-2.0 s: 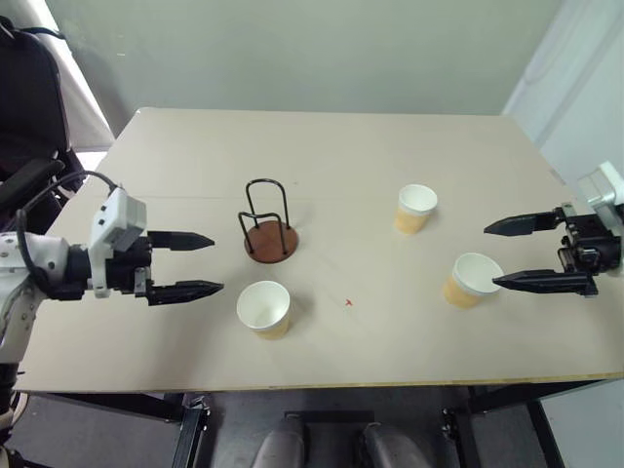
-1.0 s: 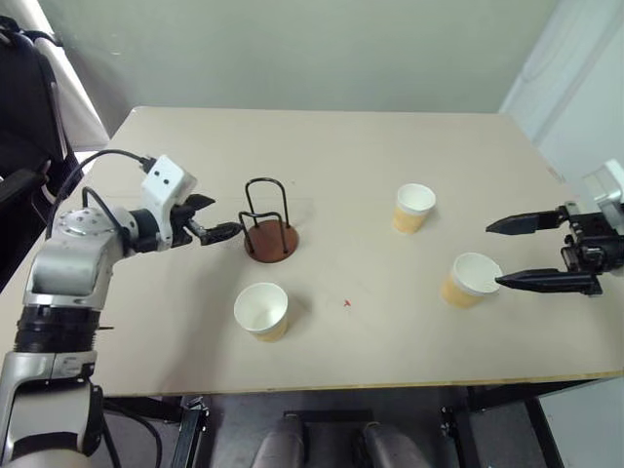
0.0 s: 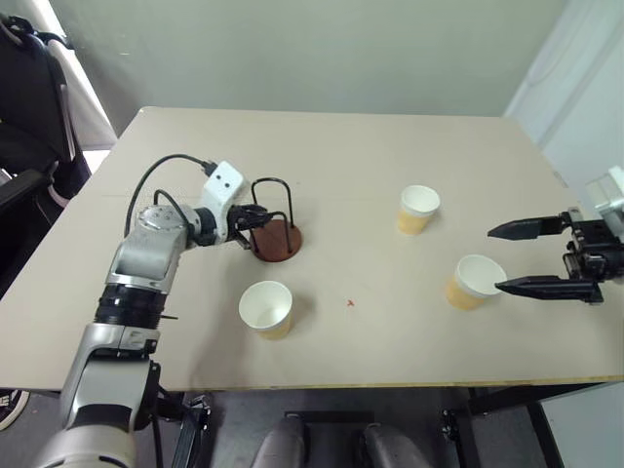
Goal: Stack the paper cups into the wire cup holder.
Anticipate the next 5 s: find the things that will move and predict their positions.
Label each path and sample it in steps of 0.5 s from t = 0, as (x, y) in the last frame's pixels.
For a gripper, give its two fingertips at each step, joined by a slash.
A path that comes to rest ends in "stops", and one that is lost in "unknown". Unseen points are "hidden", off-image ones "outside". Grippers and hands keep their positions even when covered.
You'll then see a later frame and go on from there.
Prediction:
wire cup holder with wooden base: (274, 224) (318, 221) (357, 280) (356, 305) (350, 300) stops
tan and white paper cup: (474, 281) (474, 281) (474, 281) (474, 281) (474, 281) (474, 281) (474, 281) (474, 281) (423, 256) (364, 227) (354, 263)
left gripper: (268, 210)/(273, 216) (312, 207)/(315, 213) (358, 265)/(355, 270) (358, 291)/(354, 295) (364, 282)/(348, 305) (353, 261)/(329, 300) (316, 192)/(301, 246) (262, 225)/(255, 284) (251, 220)/(250, 277) (243, 215)/(246, 272) (242, 225)/(246, 281)
right gripper: (487, 234)/(494, 286) (490, 233)/(495, 284) (496, 239)/(499, 292) (505, 246)/(505, 300) (506, 247)/(504, 302) (508, 245)/(506, 300) (480, 264)/(474, 309) (464, 272)/(461, 306) (425, 255)/(417, 279) (381, 231)/(367, 253) (366, 237)/(367, 271)

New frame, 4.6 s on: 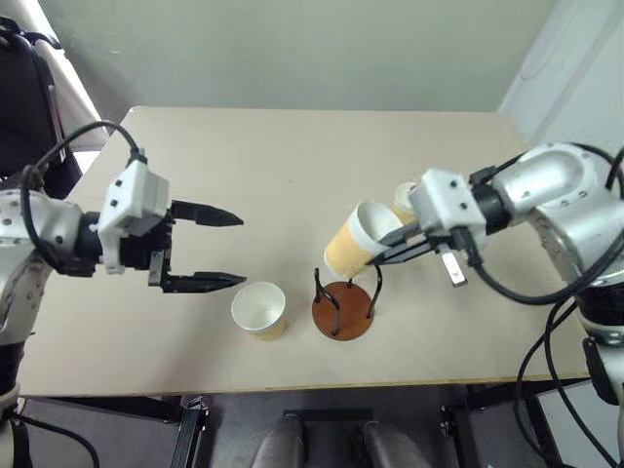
tan and white paper cup: (362, 240) (352, 269) (344, 292) stops
tan and white paper cup: (416, 209) (416, 209) (416, 208) (413, 205) (412, 198) (376, 205) (342, 245) (340, 265) (336, 286) stops
left gripper: (245, 223)/(248, 279) (241, 225)/(245, 282) (237, 228)/(242, 285) (232, 231)/(239, 289) (230, 233)/(238, 290) (234, 233)/(240, 291) (238, 236)/(243, 294) (238, 241)/(243, 299) (233, 242)/(238, 296) (237, 253)/(241, 292) (253, 276)/(256, 292)
right gripper: (377, 242)/(365, 264) (364, 236)/(367, 272) (365, 227)/(378, 271) (414, 207)/(412, 236) (410, 206)/(406, 217) (389, 207)/(380, 226) (360, 247)/(352, 269) (352, 256)/(359, 285) (384, 243)/(419, 299) (430, 234)/(472, 310) (427, 250)/(463, 332)

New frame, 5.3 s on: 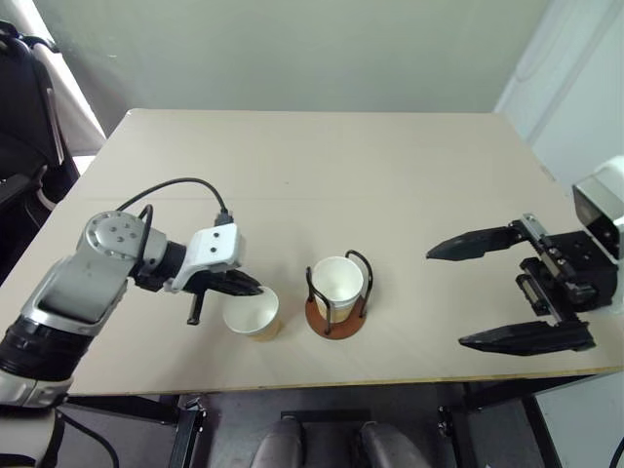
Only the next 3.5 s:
tan and white paper cup: (253, 312) (265, 202) (310, 220) (339, 251) (342, 258) (354, 274) stops
left gripper: (260, 285)/(264, 292) (268, 165)/(273, 175) (320, 183)/(324, 192) (356, 215)/(357, 224) (359, 224)/(360, 233) (372, 229)/(364, 245) (305, 215)/(301, 252) (251, 222)/(253, 268)
right gripper: (425, 256)/(458, 341) (436, 246)/(462, 329) (438, 246)/(456, 329) (449, 257)/(452, 328) (467, 254)/(460, 317) (472, 249)/(461, 311) (485, 246)/(481, 302) (507, 243)/(509, 290)

